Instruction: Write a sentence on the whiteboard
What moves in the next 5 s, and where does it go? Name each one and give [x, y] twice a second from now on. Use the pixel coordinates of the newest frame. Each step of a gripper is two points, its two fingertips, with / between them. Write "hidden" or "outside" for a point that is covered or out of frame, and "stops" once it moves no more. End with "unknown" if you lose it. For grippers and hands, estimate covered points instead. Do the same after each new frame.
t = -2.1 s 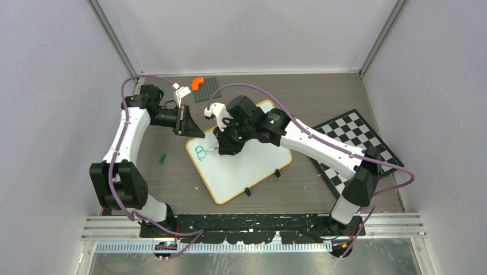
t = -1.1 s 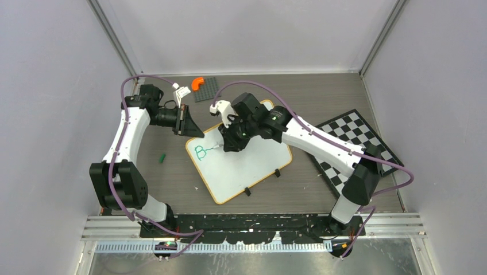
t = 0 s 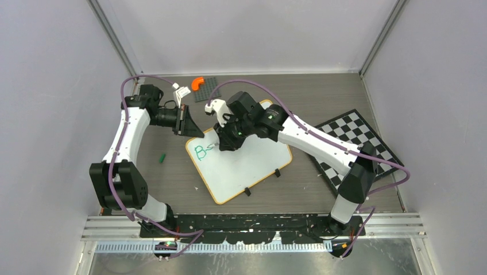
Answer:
white marker with green tip: [219, 144] [219, 148] [221, 150] [226, 145] [227, 143] [227, 140] [228, 137] [226, 134] [228, 139] [231, 145] [231, 139]
robot's right gripper: [222, 147]/[223, 145] [222, 151]/[223, 149] [225, 153]/[226, 151] [229, 149]/[231, 147] [228, 145]/[230, 142] [231, 142]/[233, 140] [232, 142]/[234, 140] [230, 138]/[232, 135] [231, 146]/[233, 143] [234, 148]/[236, 146] [235, 143]/[236, 140]

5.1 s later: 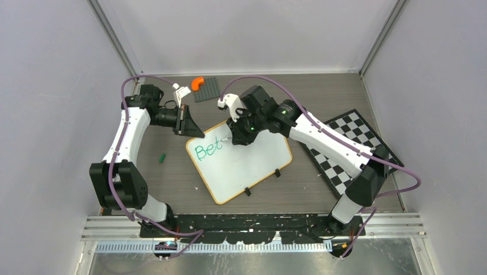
white marker with green tip: [231, 137] [233, 135] [233, 133] [232, 133] [235, 137] [238, 138] [238, 135] stops
robot's right gripper: [234, 142]/[236, 140] [238, 138]/[240, 136] [238, 138]/[240, 136] [237, 135]/[238, 133] [239, 142]/[240, 140] [242, 142]/[244, 140] [241, 139]/[243, 137] [242, 137]/[244, 135] [245, 136]/[246, 133] [243, 134]/[245, 131] [241, 137]/[242, 134]

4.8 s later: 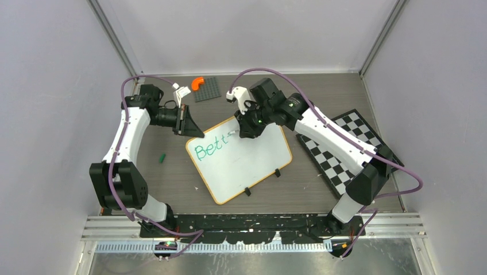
white marker with green tip: [237, 131] [240, 133] [242, 135] [244, 135] [244, 130] [241, 128] [246, 134] [247, 138] [246, 129] stops
robot's right gripper: [241, 136]/[243, 133] [242, 142]/[243, 139] [245, 142]/[247, 140] [248, 139]/[250, 137] [248, 135]/[250, 133] [246, 133]/[247, 131] [249, 138]/[251, 136] [250, 142]/[252, 140] [250, 133]/[251, 131] stops

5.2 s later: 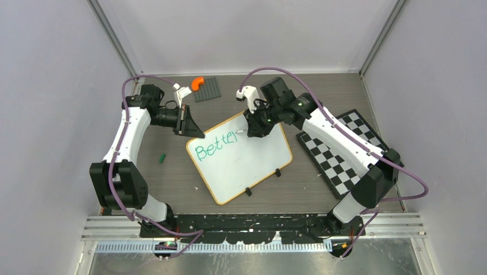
white marker with green tip: [246, 130] [247, 134] [246, 132] [246, 129] [248, 127] [253, 126] stops
robot's right gripper: [249, 135]/[250, 133] [250, 139]/[251, 137] [249, 136]/[250, 134] [250, 133]/[252, 131] [250, 133]/[251, 131] [259, 131]/[261, 129] [260, 130]/[262, 128] [259, 129]/[260, 127] [255, 129]/[257, 127] [257, 134]/[258, 132] [260, 130]/[262, 128]

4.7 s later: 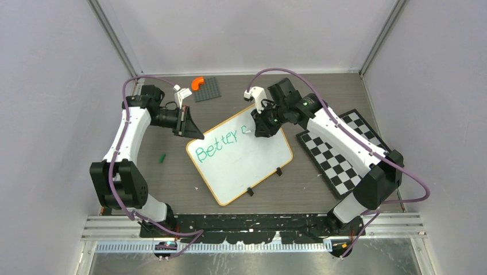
white marker with green tip: [253, 131] [256, 124] [256, 123] [256, 123] [258, 124] [260, 124] [266, 124] [268, 127] stops
robot's left gripper: [204, 137]/[204, 137] [205, 138]/[206, 138] [205, 138]/[206, 139] [205, 139]/[206, 139] [205, 139]/[206, 140] [211, 135]/[213, 136] [225, 129]/[226, 130] [231, 129]/[231, 129] stops
robot's right gripper: [257, 134]/[259, 132] [260, 127]/[262, 125] [259, 123]/[261, 121] [259, 124]/[261, 122] [261, 131]/[263, 129] [263, 131]/[264, 129] [271, 127]/[273, 124] [272, 134]/[274, 132] stops

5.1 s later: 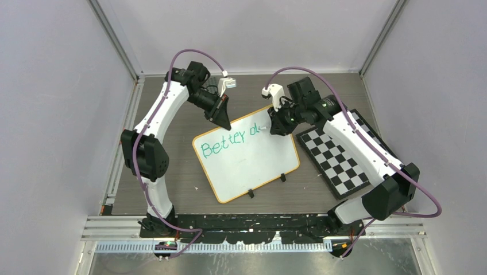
white marker with green tip: [269, 128] [271, 128] [271, 124] [272, 126] [272, 125] [273, 125] [274, 122] [275, 121] [277, 124] [279, 119] [279, 129]
robot's right gripper: [272, 132]/[274, 130] [274, 133]/[275, 131] [274, 127]/[276, 125] [275, 132]/[277, 129] [276, 129]/[278, 127] [276, 128]/[278, 126] [277, 128]/[279, 126] [279, 126]/[281, 124] [281, 128]/[283, 126] [282, 123]/[284, 121] [283, 136]/[285, 134]

